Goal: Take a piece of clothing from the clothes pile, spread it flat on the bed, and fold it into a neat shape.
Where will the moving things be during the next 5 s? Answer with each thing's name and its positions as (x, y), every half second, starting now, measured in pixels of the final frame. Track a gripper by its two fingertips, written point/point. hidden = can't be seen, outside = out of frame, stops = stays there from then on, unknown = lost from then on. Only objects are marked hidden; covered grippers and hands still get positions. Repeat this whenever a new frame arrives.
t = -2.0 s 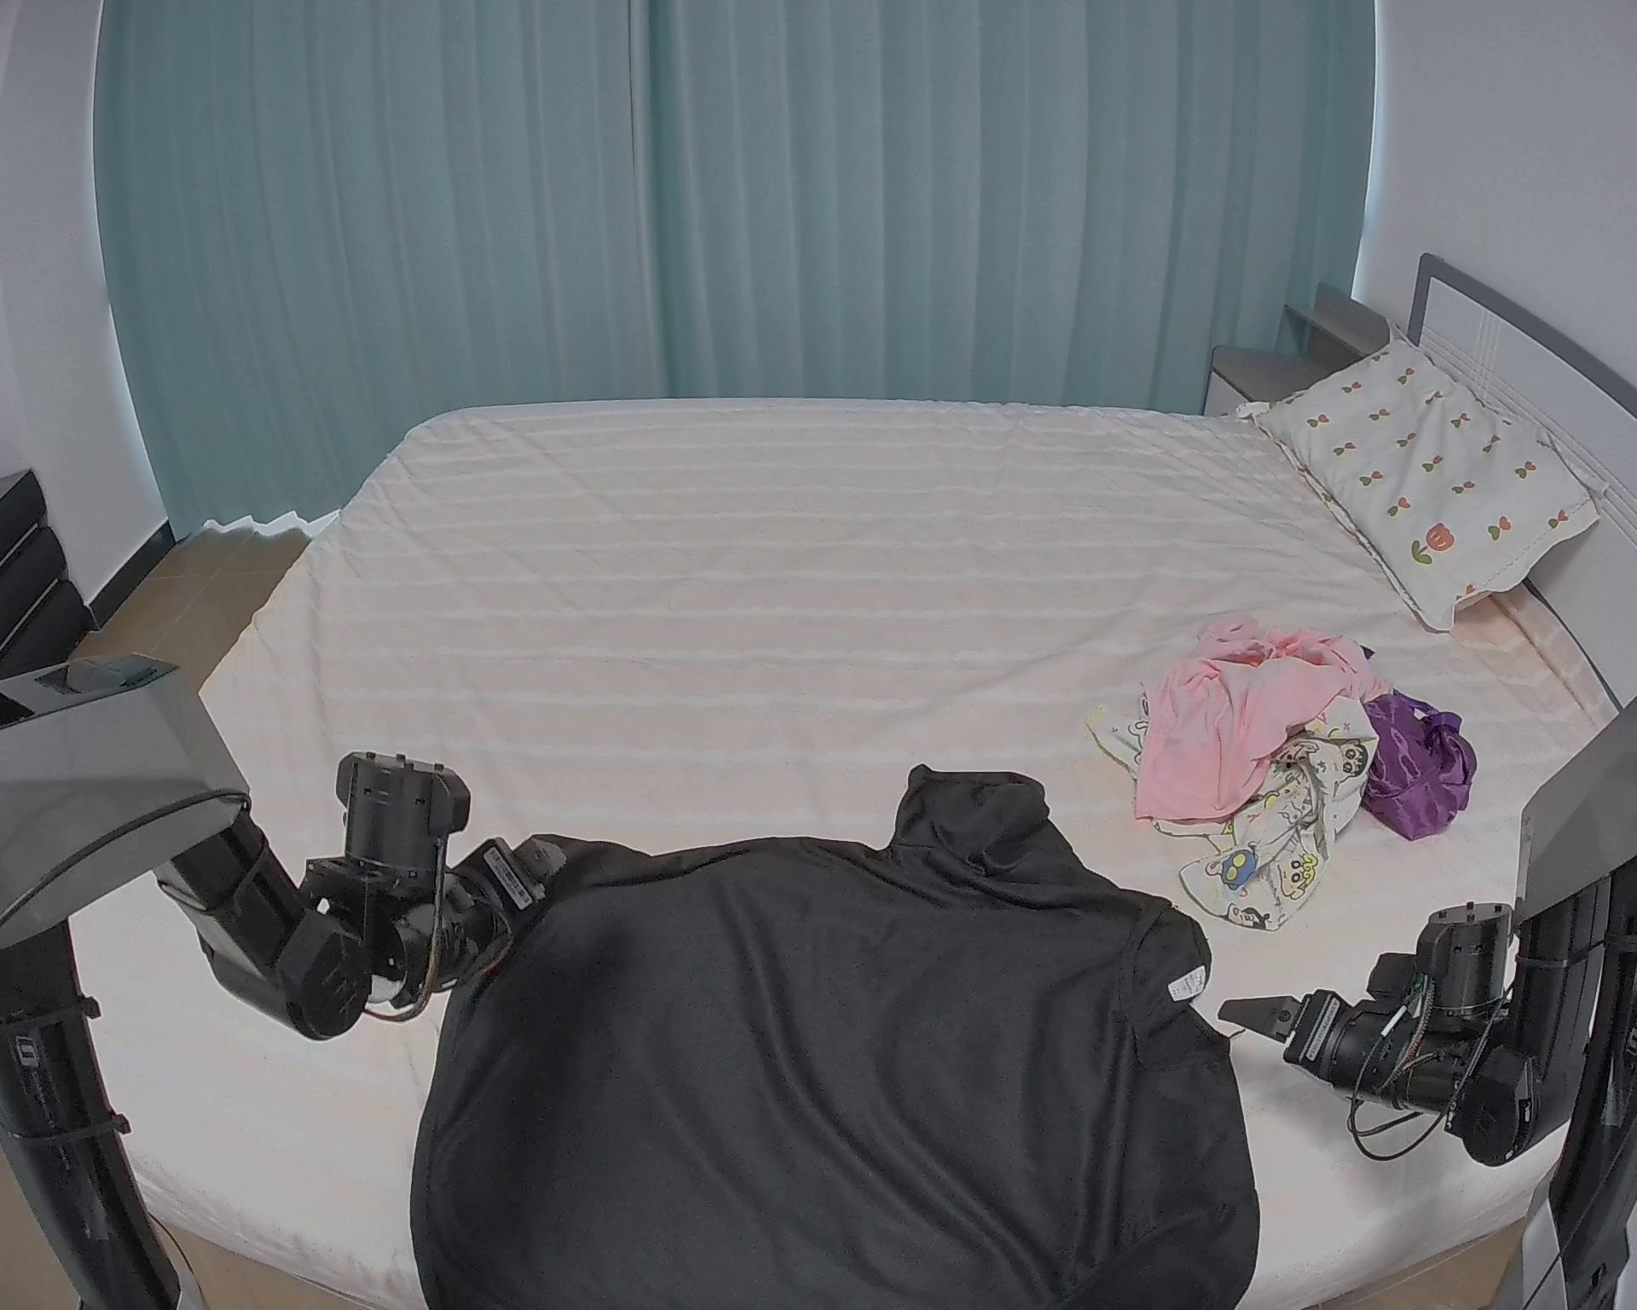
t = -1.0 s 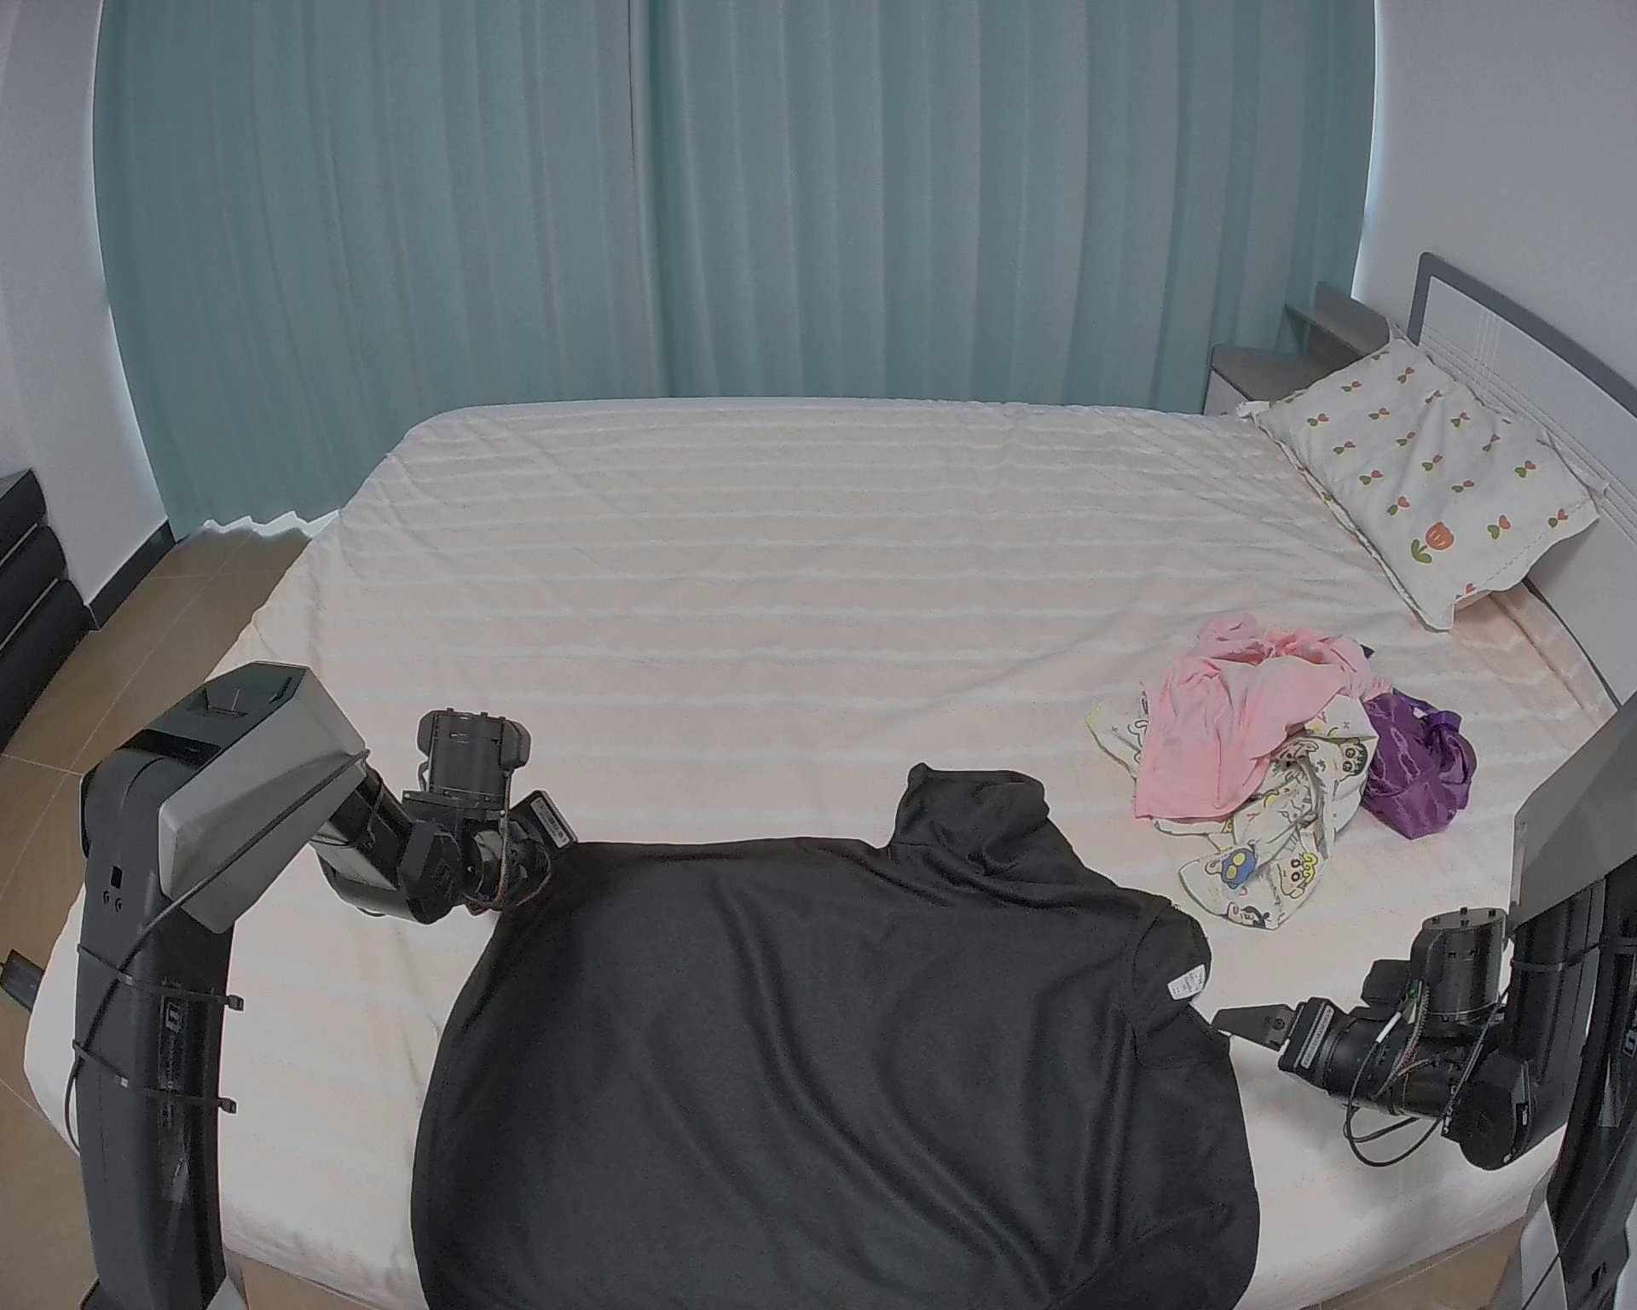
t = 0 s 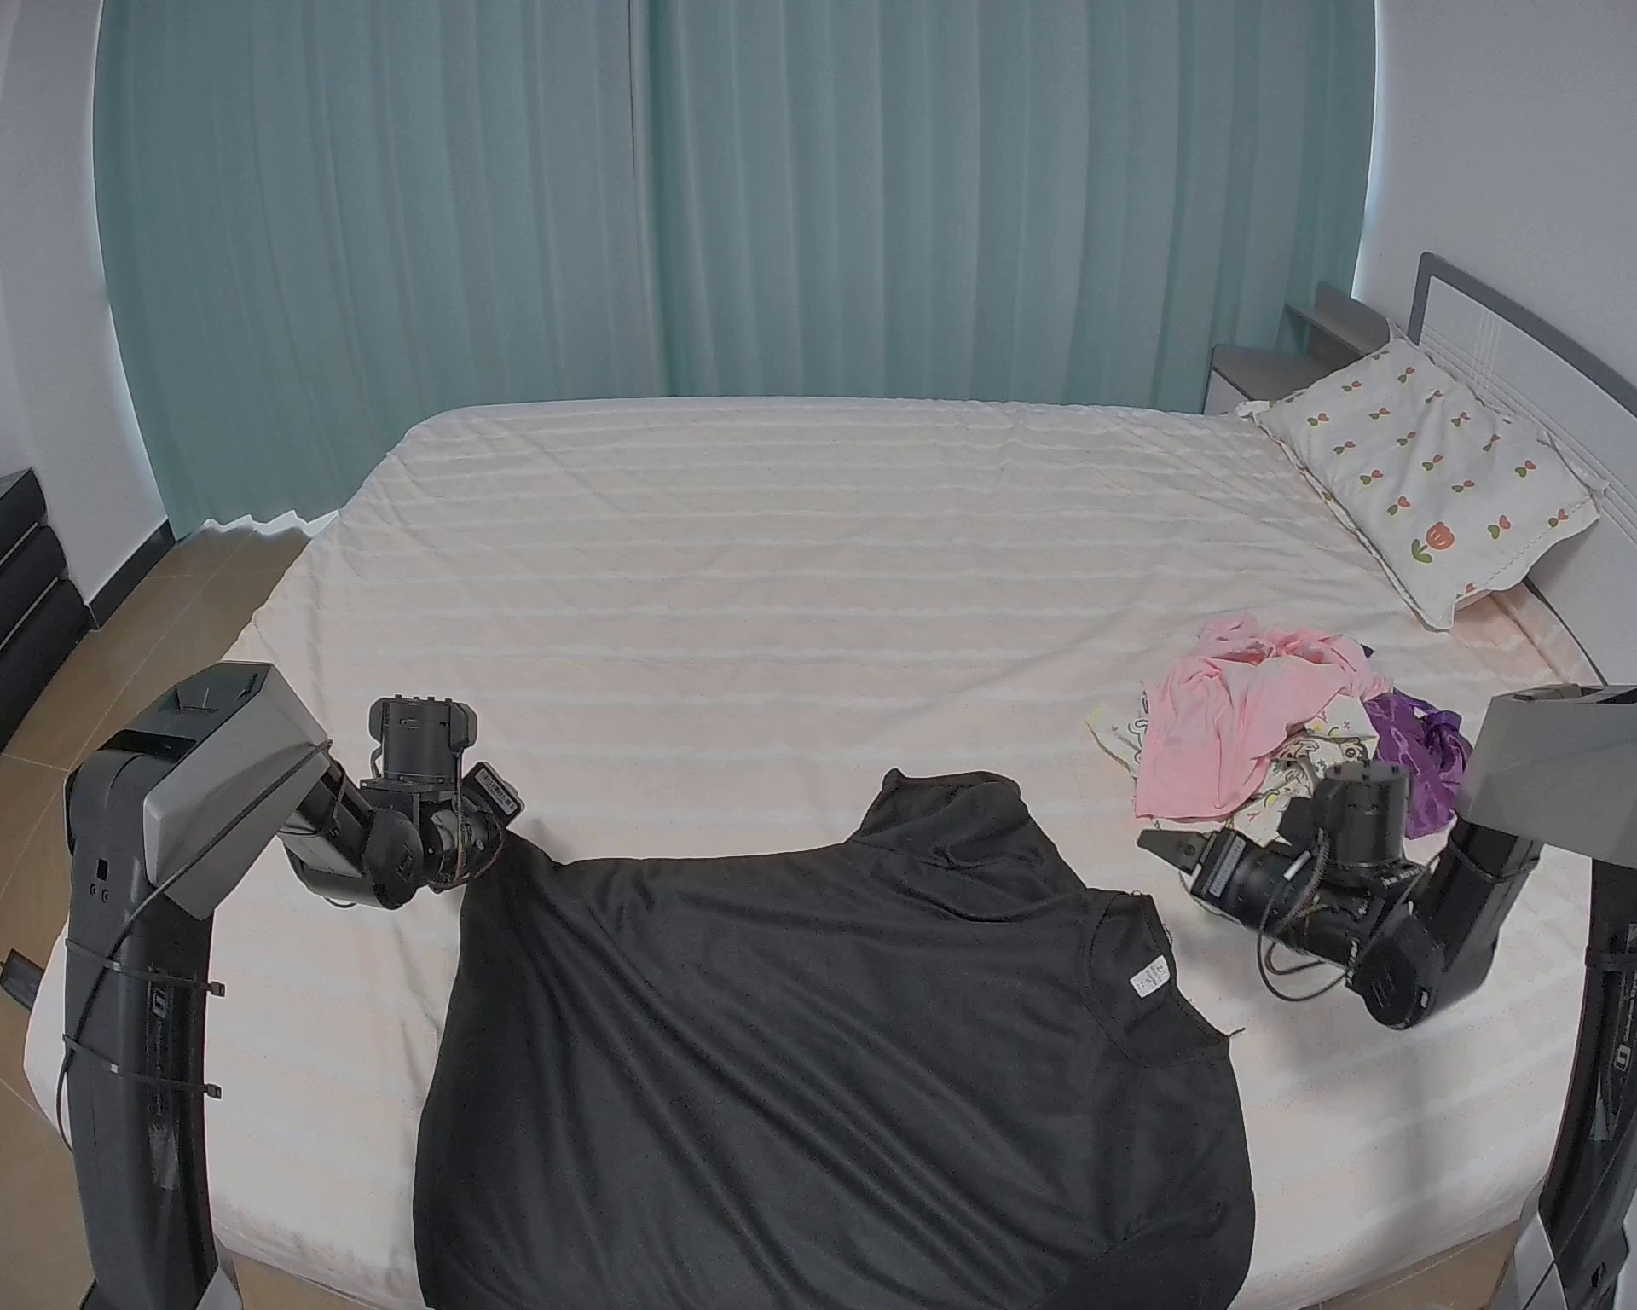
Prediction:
black T-shirt: (834, 1085) (834, 1085) (834, 1085) (835, 1085) (838, 1085) (839, 1085) (839, 1084) (840, 1080) (844, 1072) (844, 1068) (846, 1032)
robot's left gripper: (465, 841)/(510, 796) (468, 870)/(525, 791) (471, 879)/(526, 798) (469, 878)/(524, 797) (467, 879)/(523, 798) (466, 877)/(522, 796) (464, 876)/(519, 796) (459, 877)/(521, 804) (470, 882)/(535, 812) (506, 848)/(515, 840) (472, 765)/(476, 761)
robot's right gripper: (1145, 837)/(1216, 882) (1014, 758)/(1097, 801) (1005, 808)/(1088, 840) (1054, 851)/(1058, 853) (1115, 899)/(1120, 901) (1071, 836)/(1152, 873) (1017, 808)/(1090, 846) (1059, 808)/(1063, 811) (1094, 772)/(1098, 775) (1094, 769)/(1098, 772) (1100, 696)/(1103, 699)

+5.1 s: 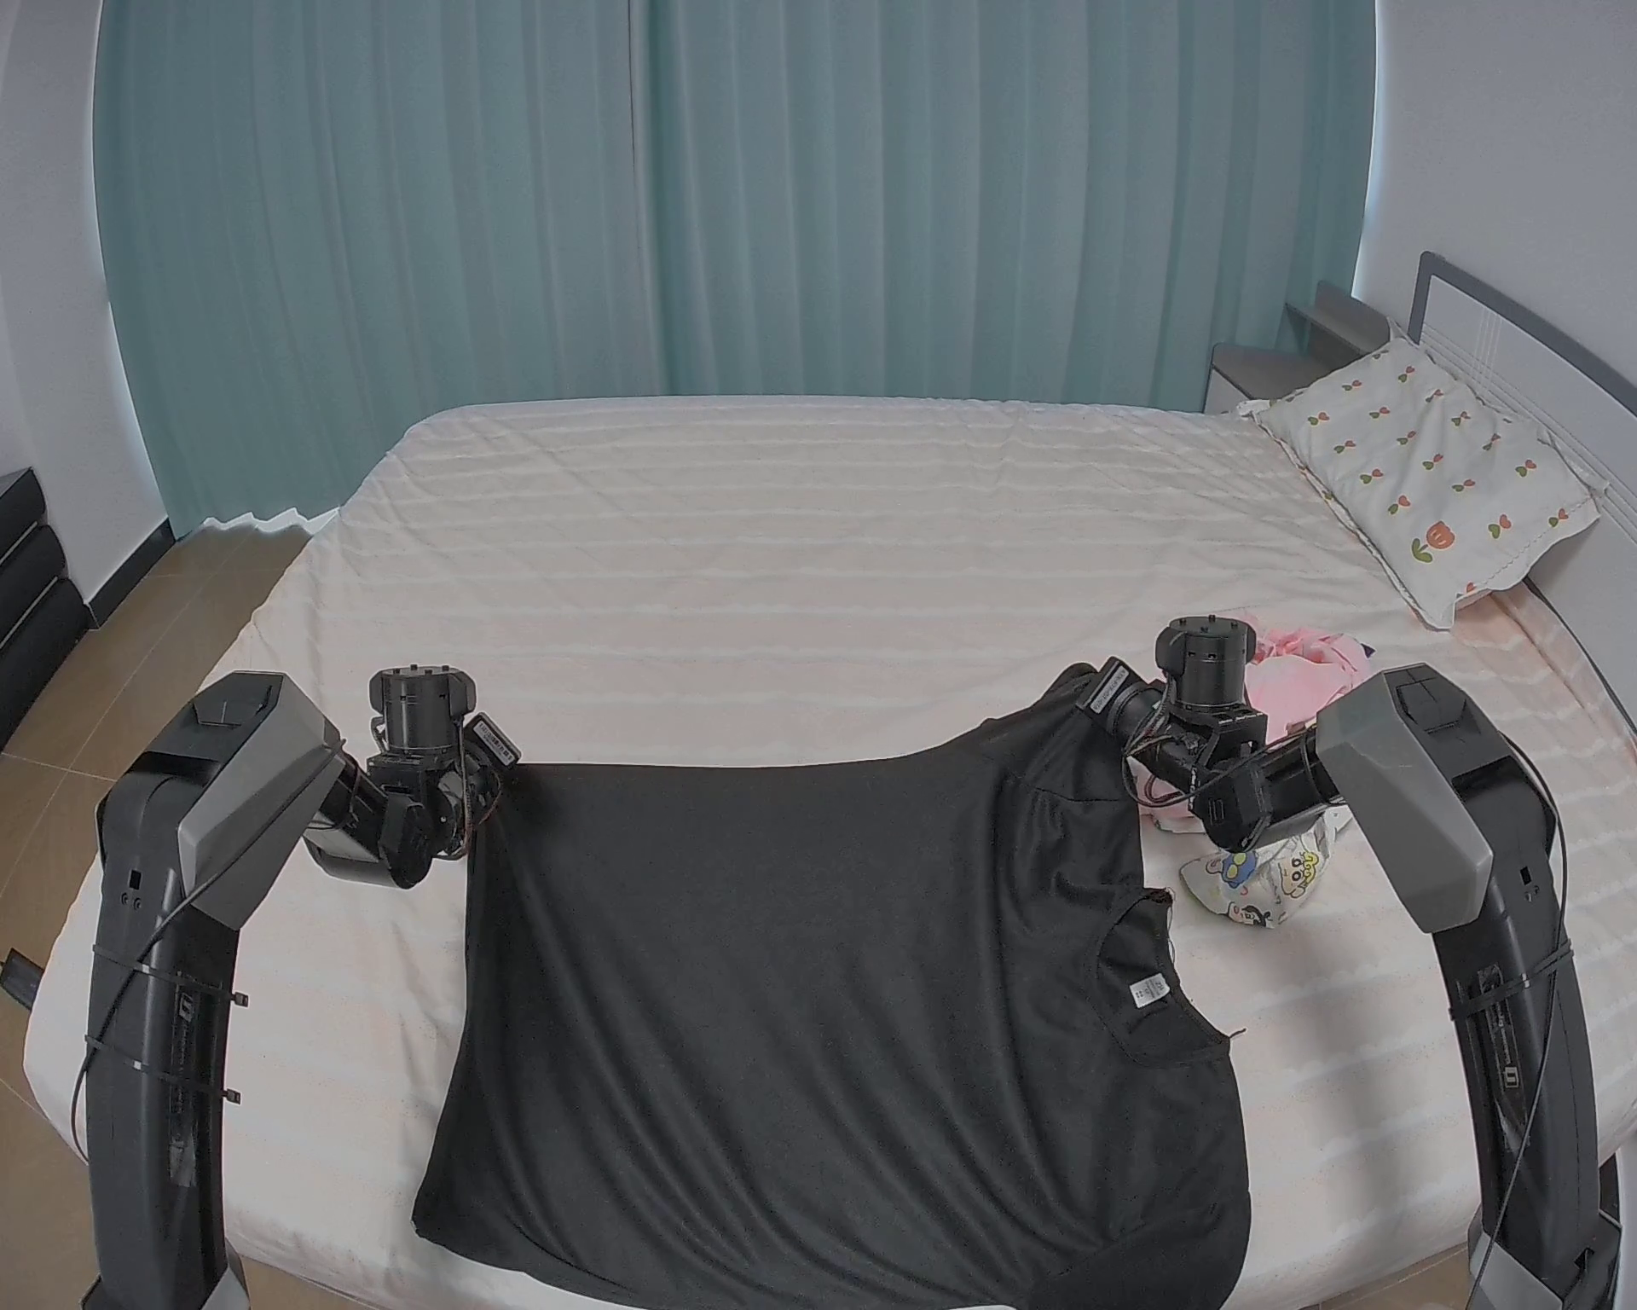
black T-shirt: (847, 1023) (841, 1032) (840, 1040) (845, 1006) (850, 973) (853, 954) (854, 945) (854, 942) (851, 942) stops
robot's left gripper: (473, 759)/(476, 755) (469, 772)/(474, 767) (432, 805)/(499, 744) (412, 873)/(482, 805) (409, 1009)/(482, 938) (423, 1086)/(505, 1024) (438, 1111)/(524, 1054) (463, 1091)/(474, 1085) (442, 1126)/(448, 1124) (440, 1130)/(446, 1128) (446, 1090)/(451, 1087)
robot's right gripper: (1098, 690)/(1102, 693) (1083, 714)/(1091, 721) (1072, 702)/(1138, 757) (1118, 757)/(1188, 818) (1183, 860)/(1240, 942) (1190, 890)/(1239, 979) (1188, 906)/(1236, 992) (1178, 917)/(1232, 999) (1162, 983)/(1241, 1022) (1148, 999)/(1205, 1019) (1160, 899)/(1165, 900)

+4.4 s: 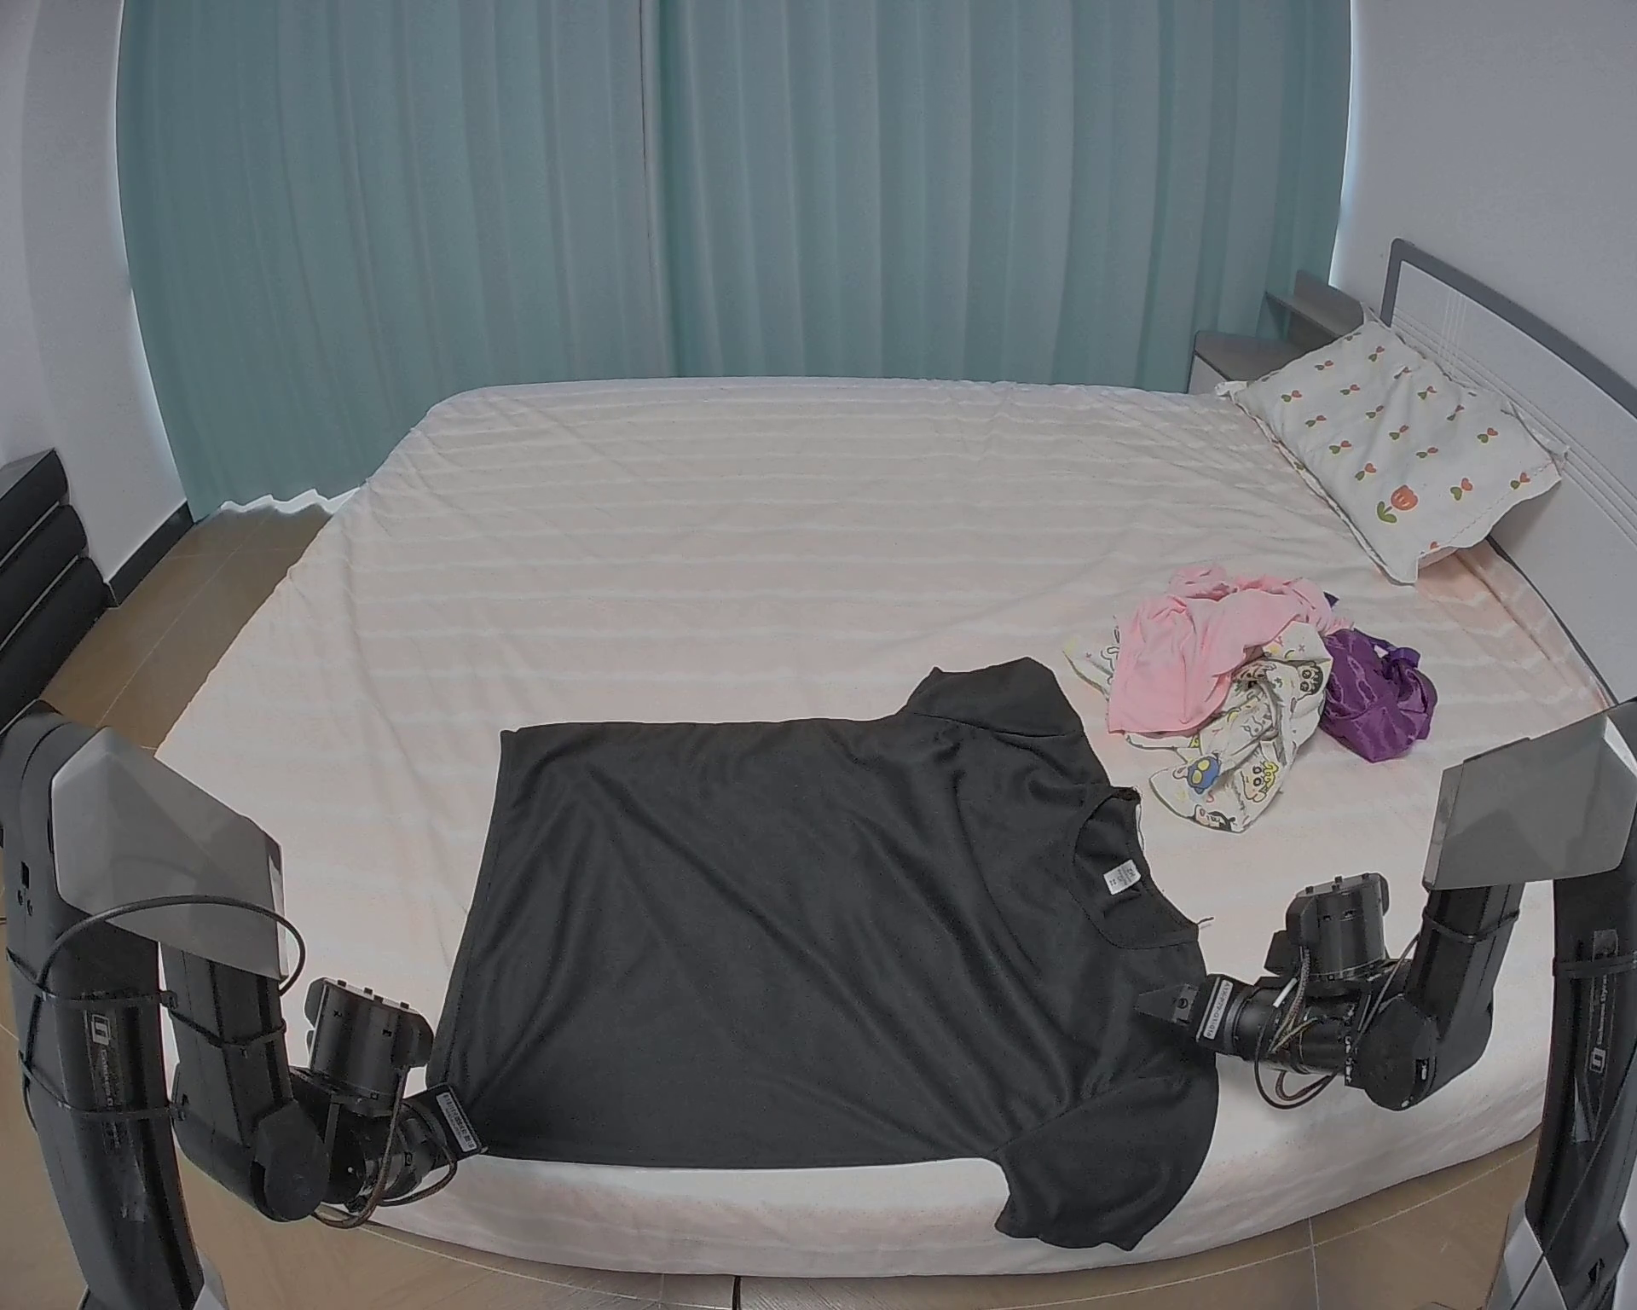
robot's left gripper: (440, 1132)/(445, 1130) (442, 1098)/(447, 1095) (458, 1084)/(462, 1081) (460, 1089)/(465, 1086) (462, 1091)/(467, 1088) (462, 1091)/(466, 1087) (461, 1088)/(466, 1085) (442, 1047)/(446, 1043) (417, 1038)/(422, 1035) (408, 1103)/(414, 1101) (393, 1179)/(399, 1179)
robot's right gripper: (1144, 999)/(1221, 1027) (1168, 916)/(1172, 918) (1142, 880)/(1195, 907) (1158, 951)/(1228, 1002) (1103, 1082)/(1190, 1110) (1092, 1113)/(1179, 1132) (1166, 1131)/(1171, 1131) (1199, 1086)/(1204, 1087) (1223, 1122)/(1228, 1122) (1248, 1173)/(1253, 1173) (1263, 1205)/(1268, 1204)

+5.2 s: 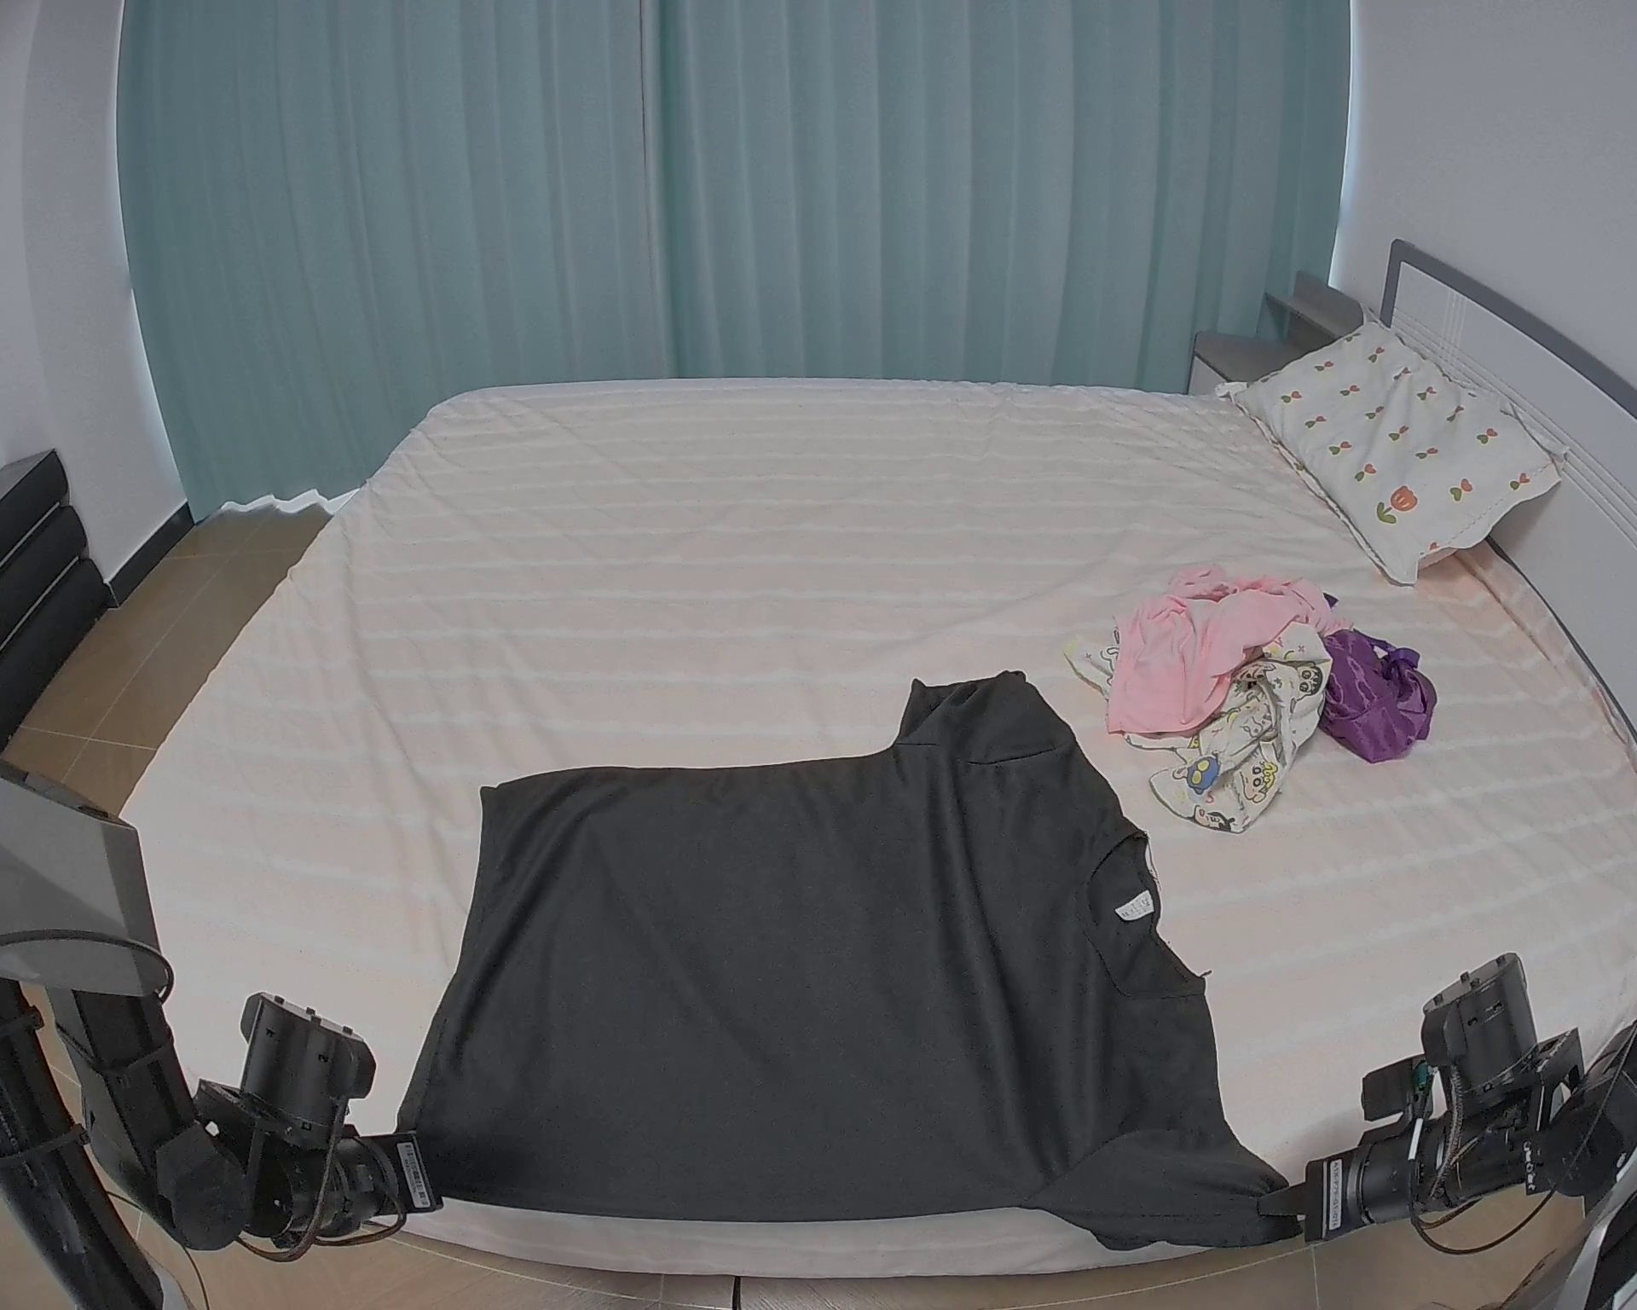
black T-shirt: (847, 985) (844, 952) (844, 939) (844, 932) (843, 925) stops
robot's left gripper: (398, 1172)/(404, 1171) (400, 1058)/(406, 1056) (397, 1065)/(403, 1063) (414, 1001)/(420, 999) (443, 962)/(449, 961) (456, 945)/(461, 943) (441, 951)/(502, 923) (390, 958)/(470, 900) (420, 1018)/(481, 936) stops
robot's right gripper: (1264, 1200)/(1269, 1199) (1251, 1073)/(1256, 1072) (1226, 998)/(1231, 998) (1222, 961)/(1227, 961) (1205, 934)/(1210, 935) (1176, 920)/(1181, 921) (1132, 886)/(1171, 899) (1110, 836)/(1173, 913) (1079, 895)/(1147, 971) (1085, 922)/(1125, 962) (1119, 946)/(1123, 950)

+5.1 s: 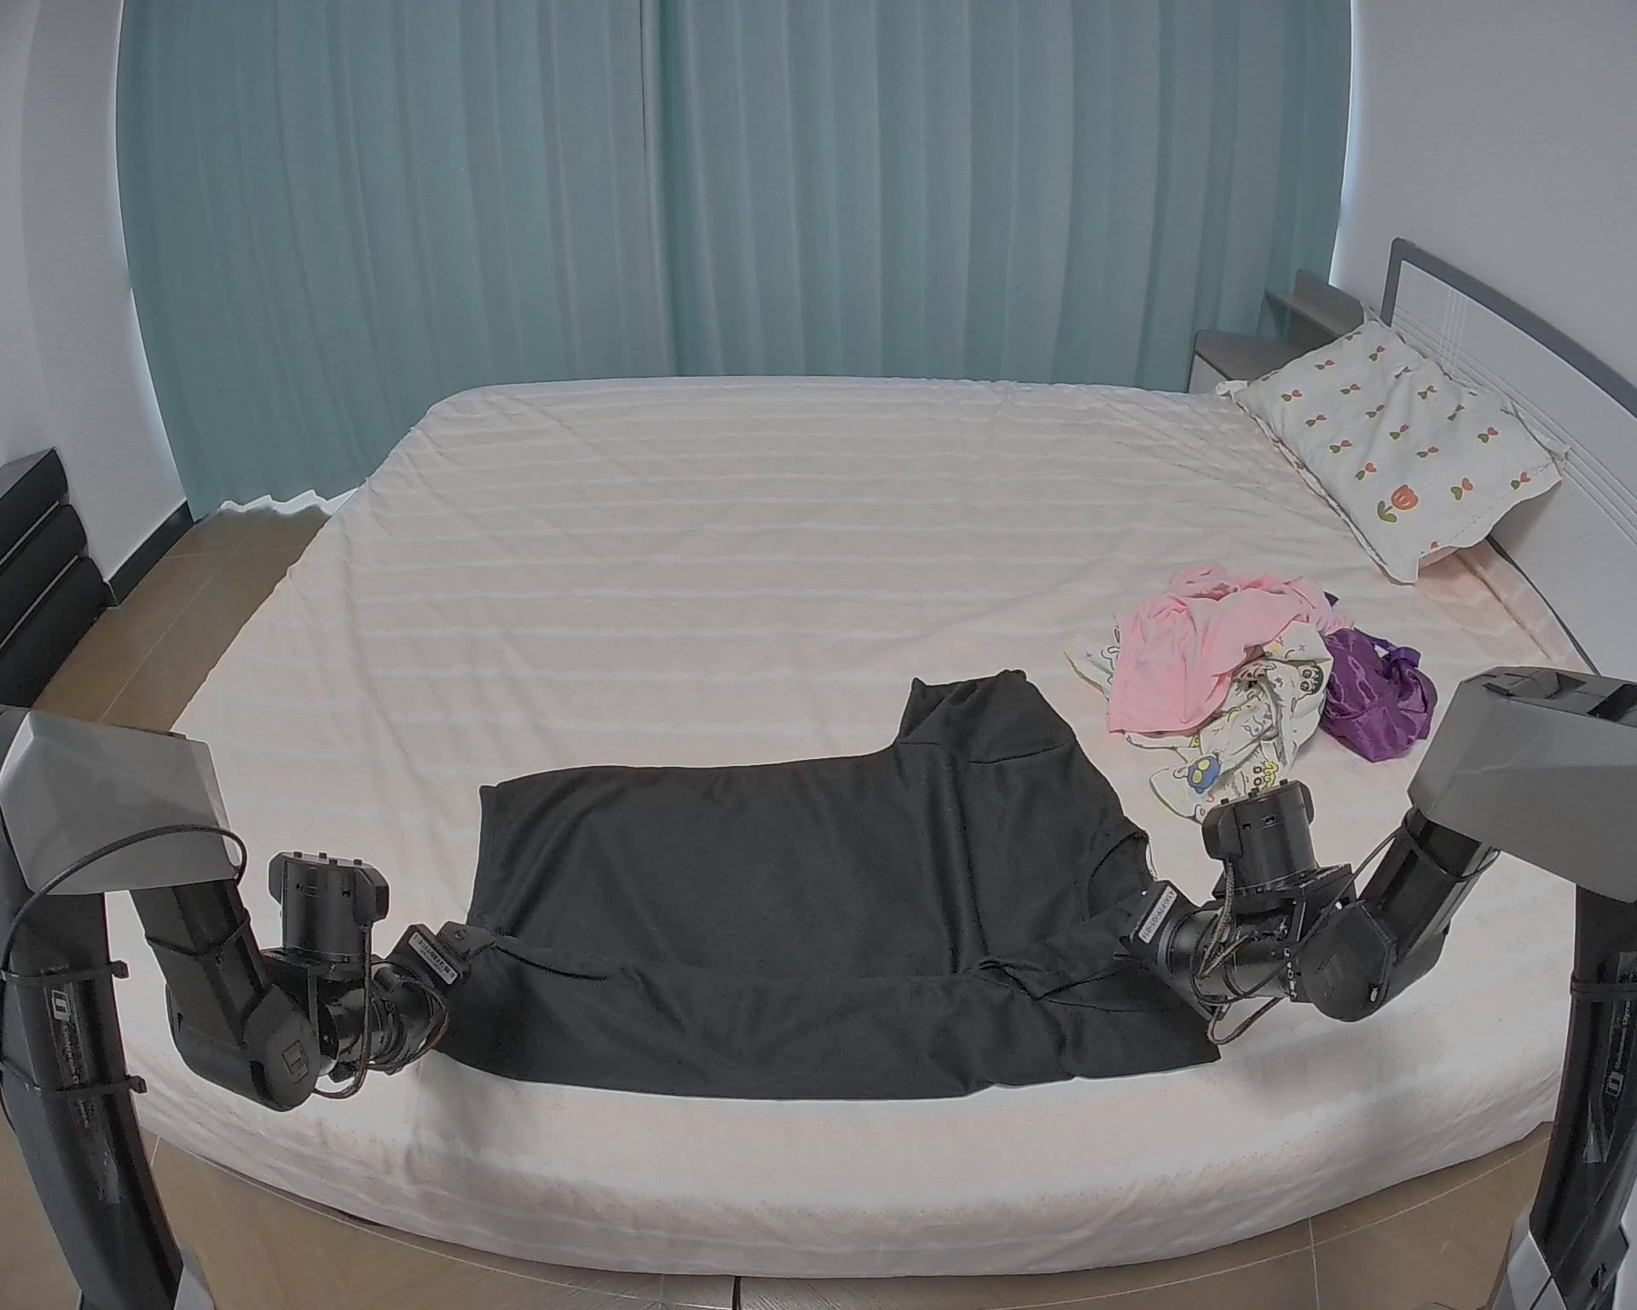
robot's left gripper: (427, 1023)/(488, 942) (428, 1024)/(489, 943) (428, 1025)/(489, 944) (427, 1026)/(489, 945) (428, 1028)/(490, 947) (428, 1028)/(489, 948) (428, 1028)/(490, 948) (428, 1025)/(490, 945) (422, 978)/(482, 896) (455, 942)/(533, 883) (484, 944)/(520, 921)
robot's right gripper: (1121, 948)/(1125, 951) (1065, 908)/(1140, 972) (1099, 939)/(1104, 943) (1121, 933)/(1125, 937) (1126, 980)/(1131, 983) (1078, 1025)/(1178, 1056) (1108, 956)/(1197, 1001) (1106, 918)/(1183, 967) (1111, 923)/(1184, 966) stops

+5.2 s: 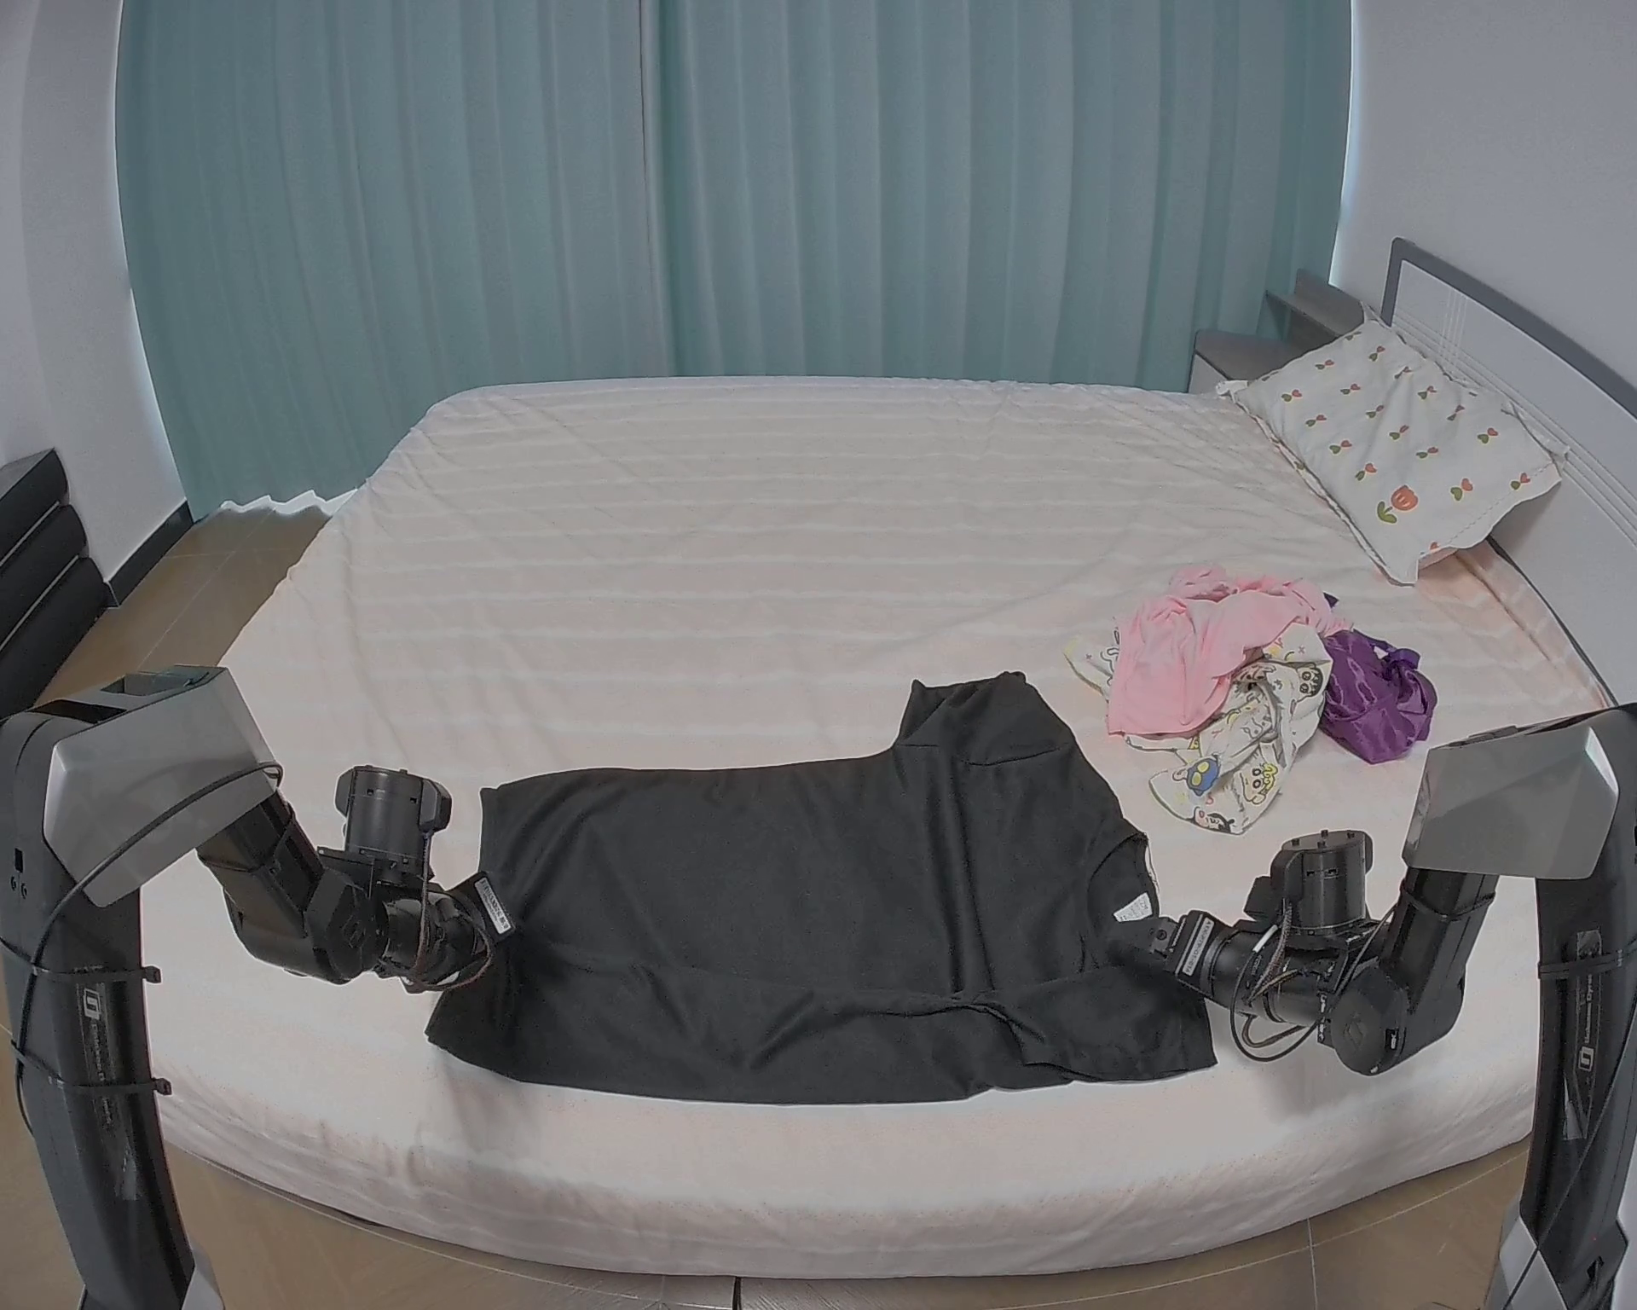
robot's left gripper: (496, 936)/(501, 933) (467, 930)/(472, 927) (484, 946)/(489, 943) (478, 951)/(483, 948) (475, 948)/(480, 945) (468, 944)/(473, 941) (462, 939)/(468, 936) (462, 937)/(467, 934) (460, 937)/(464, 934) (459, 935)/(464, 932) (450, 926)/(455, 923)

